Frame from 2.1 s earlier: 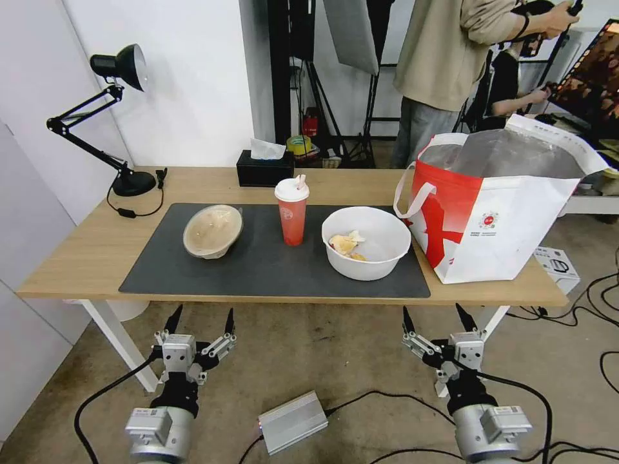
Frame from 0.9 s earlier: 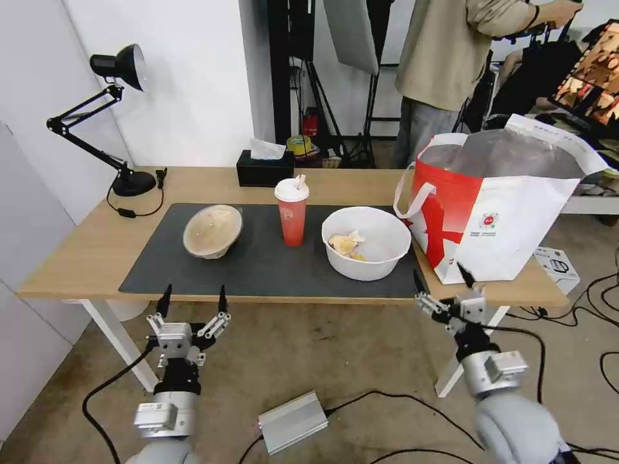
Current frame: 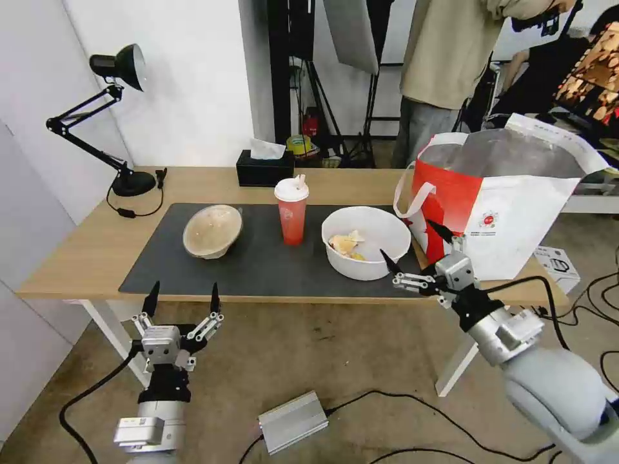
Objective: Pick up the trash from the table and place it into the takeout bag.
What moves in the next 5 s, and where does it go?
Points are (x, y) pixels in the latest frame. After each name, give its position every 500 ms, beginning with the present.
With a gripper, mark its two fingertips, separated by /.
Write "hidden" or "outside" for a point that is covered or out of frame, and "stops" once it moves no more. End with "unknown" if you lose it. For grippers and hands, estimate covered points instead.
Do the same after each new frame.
white plastic bowl with food scraps: (366, 243) (366, 243) (366, 243) (366, 243) (366, 243) (366, 243) (366, 243) (368, 236) (371, 229) (374, 223) (379, 220)
robot's left gripper: (157, 286)/(217, 286) (154, 287)/(214, 286) (159, 291)/(217, 290) (158, 290)/(218, 290) (157, 291)/(217, 291) (160, 292)/(219, 292) (161, 293)/(219, 293) (163, 295)/(221, 296) (166, 296)/(222, 296) (166, 297)/(222, 297) (170, 298)/(226, 299)
robot's right gripper: (431, 222)/(384, 251) (394, 218)/(359, 258) (374, 241)/(350, 280) (380, 242)/(358, 277) (373, 237)/(352, 269) (368, 243)/(348, 275) (373, 244)/(353, 275) (373, 241)/(353, 271) (372, 243)/(353, 271) (365, 249)/(352, 268) (359, 253)/(357, 256)

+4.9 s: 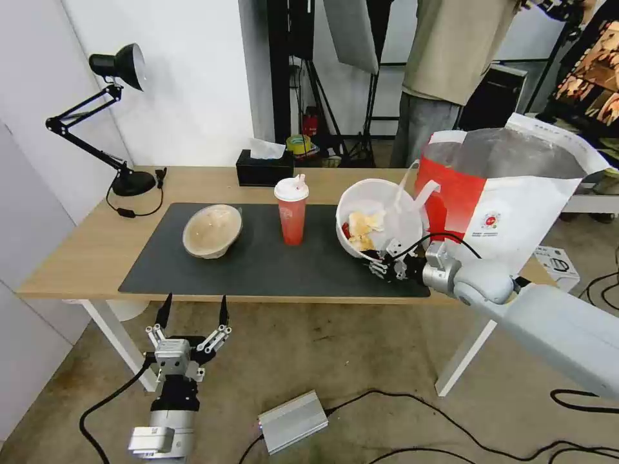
white plastic bowl with food scraps: (379, 220) (378, 220) (375, 220) (368, 222) (362, 225) (358, 223) (359, 214) (368, 196) (414, 139) (472, 90) (522, 71)
robot's left gripper: (169, 298)/(225, 298) (171, 299)/(226, 299) (172, 299)/(228, 300) (170, 297)/(226, 298) (170, 296)/(226, 297) (165, 290)/(223, 290) (167, 289)/(225, 290) (174, 288)/(231, 291) (178, 285)/(235, 290) (186, 280)/(243, 286) (187, 280)/(244, 287)
robot's right gripper: (361, 252)/(356, 260) (356, 250)/(356, 250) (351, 245)/(350, 245) (341, 242)/(341, 243) (338, 252)/(338, 252) (326, 269)/(326, 269) (319, 280)/(319, 280) (342, 245)/(342, 245) (380, 191)/(380, 192) (435, 140)/(435, 141) (480, 112)/(479, 112)

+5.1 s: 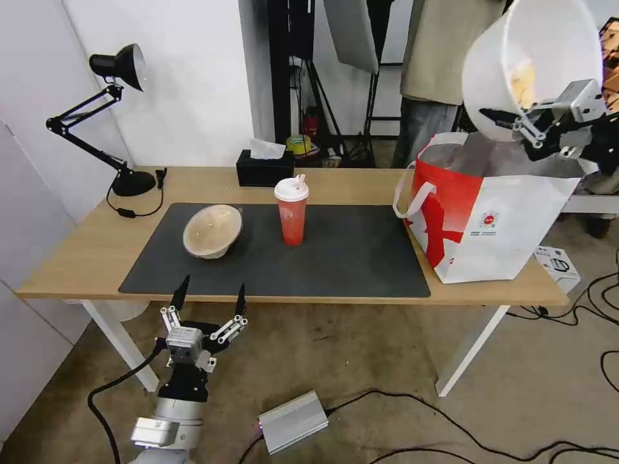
white plastic bowl with food scraps: (532, 68) (560, 70) (541, 86) (521, 95) (511, 94) (504, 104) (503, 116) hidden hidden hidden hidden
robot's left gripper: (187, 280)/(244, 287) (190, 280)/(247, 289) (195, 284)/(250, 293) (194, 288)/(249, 297) (196, 290)/(250, 299) stops
robot's right gripper: (486, 110)/(486, 110) (509, 110)/(509, 111) (491, 123)/(491, 124) (475, 130)/(475, 130) (468, 126)/(468, 126) (462, 133)/(462, 134) (463, 145)/(462, 145) (466, 148)/(466, 148) (468, 145)/(464, 148) (477, 126)/(453, 149) (485, 117)/(449, 153)

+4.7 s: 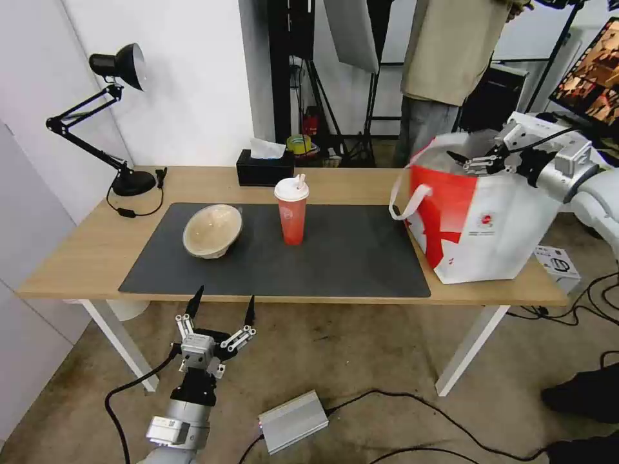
robot's left gripper: (201, 290)/(254, 299) (201, 290)/(254, 299) (198, 290)/(252, 299) (189, 283)/(246, 292) (180, 275)/(240, 283) (180, 271)/(241, 280) (178, 269)/(239, 279) (177, 268)/(237, 276) (185, 268)/(243, 276) (187, 272)/(243, 281) (181, 274)/(239, 283)
robot's right gripper: (481, 121)/(450, 152) (485, 119)/(450, 155) (494, 109)/(455, 147) (498, 88)/(444, 122) (471, 125)/(415, 150) (470, 190)/(413, 213) (453, 240)/(396, 260) (433, 269)/(379, 286) (431, 270)/(379, 287) (438, 268)/(386, 283) (427, 259)/(376, 276)

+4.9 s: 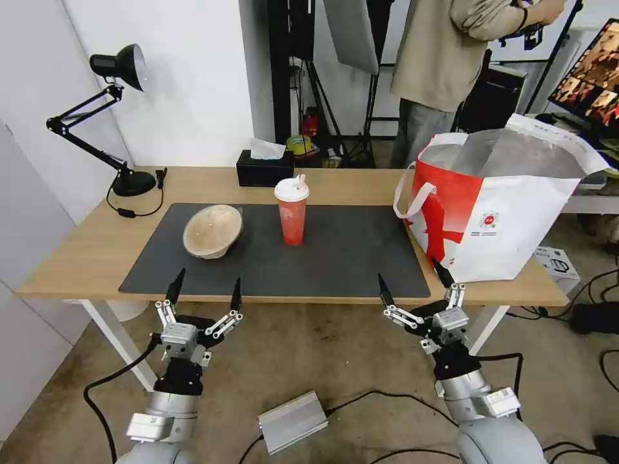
robot's left gripper: (182, 273)/(239, 282) (182, 273)/(238, 281) (190, 276)/(243, 284) (184, 280)/(237, 286) (174, 280)/(228, 285) (174, 282)/(227, 286) (177, 285)/(229, 289) (180, 285)/(231, 289) (183, 288)/(233, 293) stops
robot's right gripper: (432, 259)/(380, 276) (398, 250)/(353, 269) (379, 234)/(342, 251) (351, 219)/(318, 234) (335, 223)/(304, 238) (322, 225)/(292, 241) (316, 222)/(287, 238) (315, 220)/(286, 235) (315, 219)/(287, 233) (310, 219)/(282, 233) (308, 217)/(280, 229)

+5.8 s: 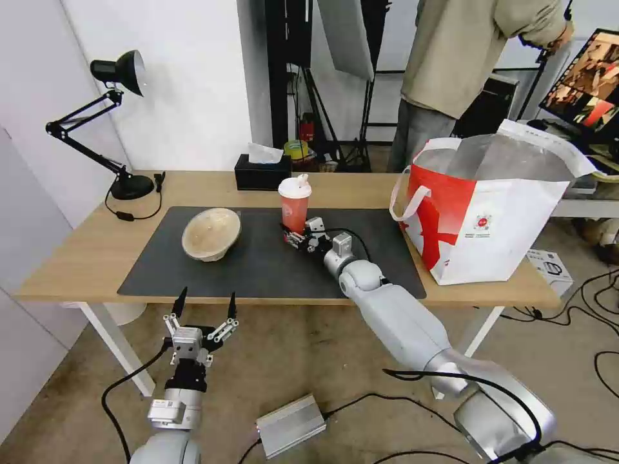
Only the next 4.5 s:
red drink cup with white lid: (294, 208) (297, 206) (300, 204) (309, 178) (351, 127) (417, 66) (459, 41) (498, 55) (514, 73) (525, 93)
robot's left gripper: (185, 291)/(234, 295) (184, 290)/(234, 294) (178, 288)/(231, 292) (177, 289)/(230, 294) (171, 279)/(229, 287) (177, 276)/(236, 287) (178, 277)/(237, 288) (179, 273)/(239, 284) (178, 265)/(239, 276) (175, 264)/(237, 275)
robot's right gripper: (298, 222)/(283, 229) (291, 222)/(287, 224) (297, 216)/(296, 216) (304, 192)/(303, 193) (336, 152)/(335, 153) (390, 98)/(388, 100) (431, 74)/(429, 76) (479, 84)/(478, 85) (524, 97)/(523, 99) (534, 112)/(532, 114)

